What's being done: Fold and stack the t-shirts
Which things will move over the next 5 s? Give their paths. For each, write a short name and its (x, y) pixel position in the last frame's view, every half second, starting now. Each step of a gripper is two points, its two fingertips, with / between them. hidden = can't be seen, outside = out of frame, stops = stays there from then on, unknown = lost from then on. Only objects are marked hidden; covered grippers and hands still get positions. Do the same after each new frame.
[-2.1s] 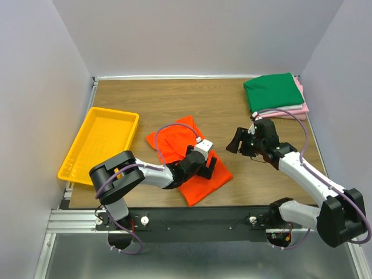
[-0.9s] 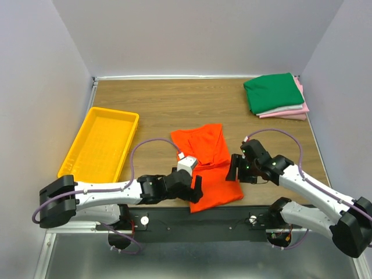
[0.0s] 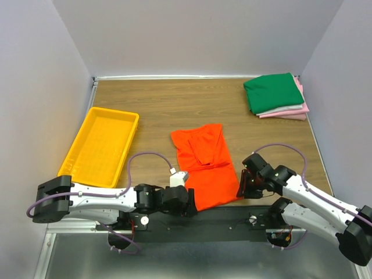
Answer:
orange t-shirt: (207, 166) (207, 166) (207, 166) (207, 166) (203, 169) (201, 170) (201, 167) (205, 167) (207, 167) (205, 163) (204, 161)
robot's left gripper: (183, 210)/(197, 212) (183, 211)/(195, 211) (190, 210)/(197, 210) (194, 211)/(194, 211) (193, 214)/(193, 214) (189, 214)/(189, 214) (192, 208)/(192, 208) (197, 208)/(197, 208) (201, 199)/(201, 199) (194, 186)/(194, 186) (188, 175)/(188, 175)
robot's right gripper: (237, 195)/(244, 197) (241, 198)/(242, 198) (241, 197)/(241, 197) (240, 197)/(240, 197) (239, 192)/(239, 192) (239, 189)/(239, 189) (237, 175)/(237, 175) (242, 169)/(242, 169) (238, 154)/(238, 154) (229, 141)/(229, 141) (222, 133)/(222, 133)

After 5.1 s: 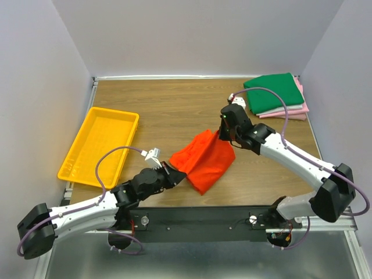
robot's left gripper: (186, 173)/(186, 173) (173, 166)/(180, 163) (166, 159)/(180, 155) (170, 167)/(184, 164) (179, 168)/(184, 167) (182, 168)/(182, 168) (184, 167)/(184, 167) (183, 168)/(183, 168) (181, 169)/(181, 169) (184, 166)/(184, 166) (182, 166)/(183, 166)
robot's right gripper: (220, 131)/(220, 131) (209, 126)/(214, 127) (208, 112)/(225, 112) (213, 139)/(226, 137) (212, 146)/(224, 145) (209, 146)/(216, 146) (204, 146)/(210, 146) (203, 138)/(212, 137) (205, 137)/(214, 135) (200, 144)/(206, 142) (206, 149)/(206, 149)

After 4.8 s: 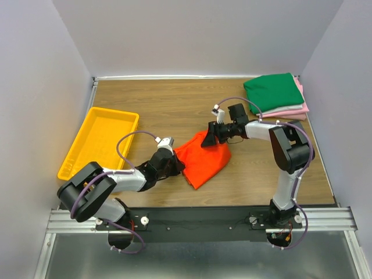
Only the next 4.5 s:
orange t-shirt: (203, 158) (208, 154) (218, 140) (236, 116) (253, 94) (263, 87) (269, 87) (274, 90) stops
robot's left gripper: (184, 166)/(184, 166) (173, 164)/(187, 163) (164, 125)/(182, 127) (152, 120)/(170, 123) (148, 122)/(165, 124) (148, 123)/(165, 125) (148, 124)/(166, 125) (147, 122)/(164, 124) (141, 118)/(159, 120) (134, 116)/(153, 117)
robot's right gripper: (201, 147)/(207, 145) (208, 149)/(208, 149) (224, 126)/(224, 126) (244, 97)/(244, 97) (258, 75)/(258, 75) (268, 64)/(268, 64) (274, 72)/(277, 71) (270, 82)/(288, 77) (262, 95)/(283, 96) (251, 125)/(269, 128)

